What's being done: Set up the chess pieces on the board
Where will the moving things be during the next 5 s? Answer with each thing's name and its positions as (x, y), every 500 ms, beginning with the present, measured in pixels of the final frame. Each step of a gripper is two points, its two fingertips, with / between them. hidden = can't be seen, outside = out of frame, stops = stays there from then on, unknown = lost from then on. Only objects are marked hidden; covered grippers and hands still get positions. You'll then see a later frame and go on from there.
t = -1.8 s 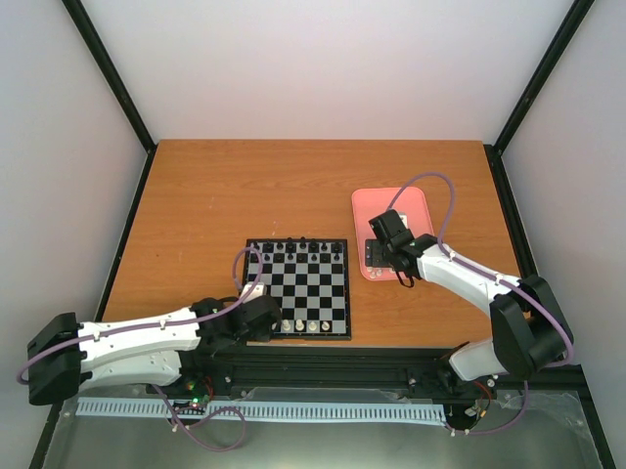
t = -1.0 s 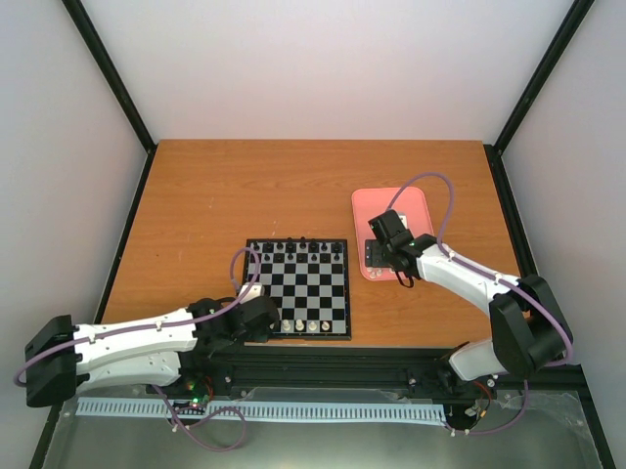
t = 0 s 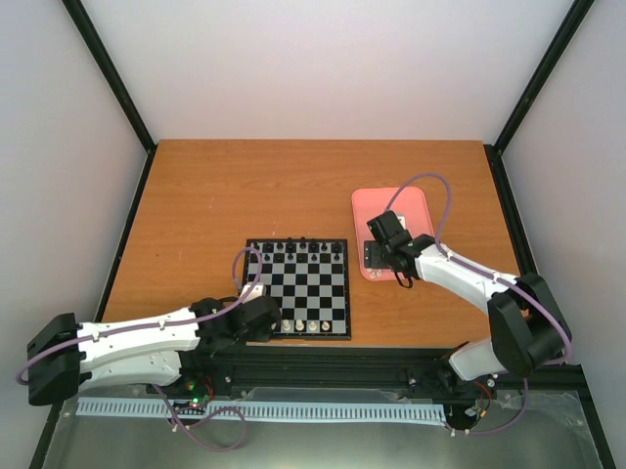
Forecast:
robot's left gripper: (259, 323)/(264, 324) (261, 323)/(266, 323) (260, 324)/(265, 324) (256, 325)/(264, 326) (252, 325)/(266, 327) (248, 313)/(266, 315) (242, 287)/(275, 293) (256, 262)/(294, 272) stops
robot's right gripper: (365, 253)/(406, 253) (365, 254)/(405, 254) (365, 254)/(405, 254) (365, 254)/(406, 254) (365, 254)/(405, 254) (366, 254)/(406, 253) (366, 251)/(407, 250) (373, 251)/(411, 252) (386, 256)/(408, 258) (386, 261)/(404, 263) (390, 264)/(404, 266)

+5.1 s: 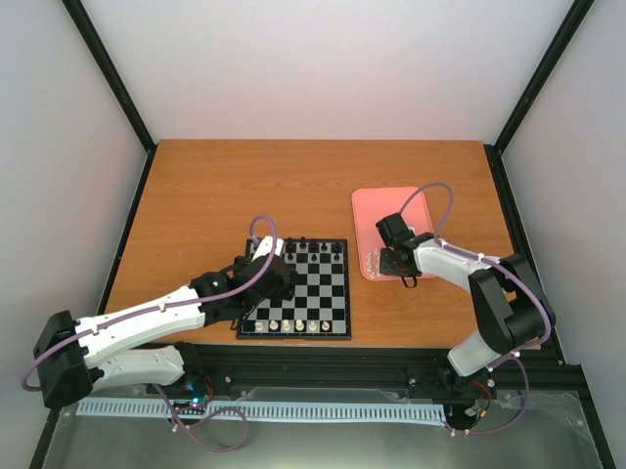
robot's right gripper: (391, 266)/(402, 266) (395, 259)/(403, 259) (356, 276)/(364, 274) (338, 323)/(345, 319) (338, 329)/(345, 325) (336, 325)/(343, 320) (331, 325)/(339, 321) (331, 327)/(342, 320) (334, 323)/(349, 314) (335, 309)/(355, 299) (353, 308)/(373, 300)

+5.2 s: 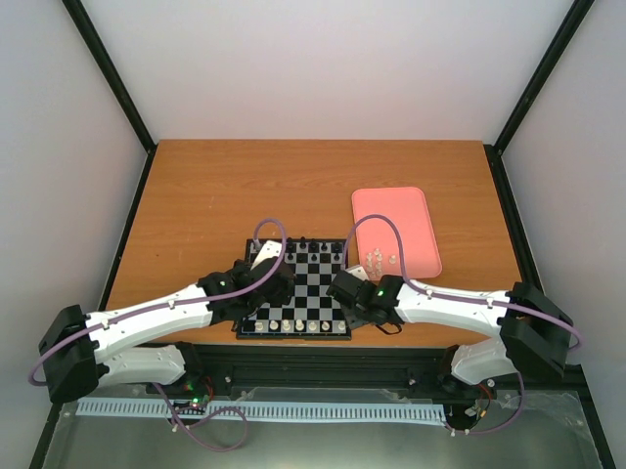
robot's left gripper: (253, 266)/(289, 278) (253, 266)/(289, 278) (253, 266)/(289, 278) (253, 267)/(289, 278) (253, 266)/(289, 277) (251, 268)/(288, 279) (251, 269)/(287, 280) (251, 269)/(287, 280) (246, 267)/(283, 277) (193, 235)/(234, 236) (184, 231)/(225, 231)
robot's right gripper: (348, 312)/(368, 304) (343, 319)/(362, 311) (340, 321)/(359, 313) (343, 317)/(362, 308) (369, 277)/(391, 274) (383, 254)/(403, 254) (387, 253)/(404, 253) (390, 254)/(398, 254) (391, 243)/(399, 243) (336, 268)/(343, 265) (269, 296)/(275, 291)

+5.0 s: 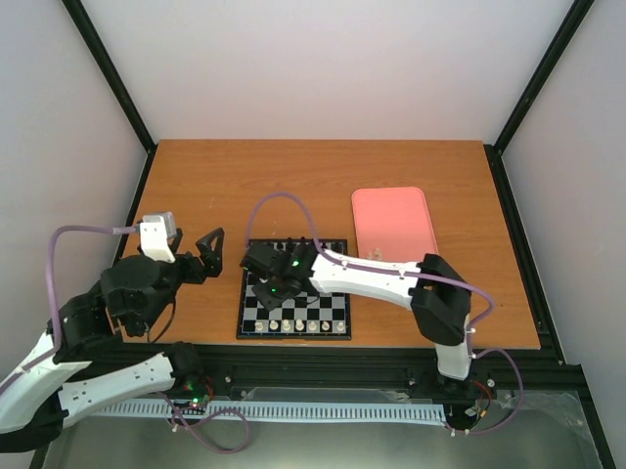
robot's left gripper: (182, 230)/(223, 230) (157, 230)/(196, 230) (154, 231)/(193, 231) (155, 231)/(194, 231) (155, 231)/(194, 231) (155, 231)/(194, 231) (155, 231)/(194, 231) (160, 231)/(200, 232) (195, 244)/(237, 246) (212, 250)/(254, 252) (215, 250)/(256, 252)
robot's right gripper: (265, 296)/(271, 291) (242, 310)/(248, 304) (239, 328)/(245, 322) (242, 327)/(248, 321) (242, 327)/(248, 320) (238, 331)/(248, 319) (229, 327)/(247, 305) (238, 292)/(271, 262) (328, 241)/(366, 230) (378, 254)/(398, 252) (374, 261)/(391, 259)

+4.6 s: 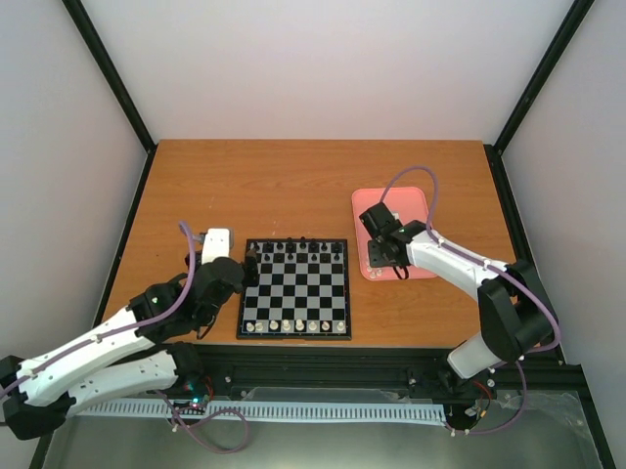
robot's left gripper: (213, 249)/(255, 251) (214, 250)/(255, 251) (213, 250)/(255, 251) (213, 251)/(255, 251) (213, 250)/(254, 251) (210, 251)/(251, 250) (183, 251)/(224, 243) (167, 253)/(206, 242) stops
robot's right gripper: (378, 256)/(397, 254) (375, 262)/(390, 260) (375, 269)/(391, 267) (376, 270)/(389, 268) (377, 268)/(385, 267) (370, 256)/(378, 254) (302, 268)/(309, 265) (252, 291)/(258, 286) (246, 311)/(252, 306) stops

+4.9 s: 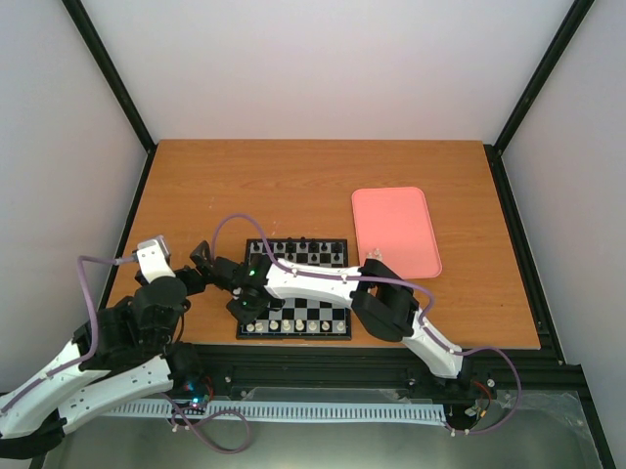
robot's right gripper: (244, 315)/(250, 310) (243, 317)/(252, 308) (232, 313)/(246, 298) (244, 295)/(275, 266) (326, 238)/(360, 226) (357, 240)/(378, 235) (360, 249)/(376, 245) (361, 252)/(376, 249) (363, 253)/(375, 250) (365, 253)/(372, 251) (365, 246)/(372, 245)

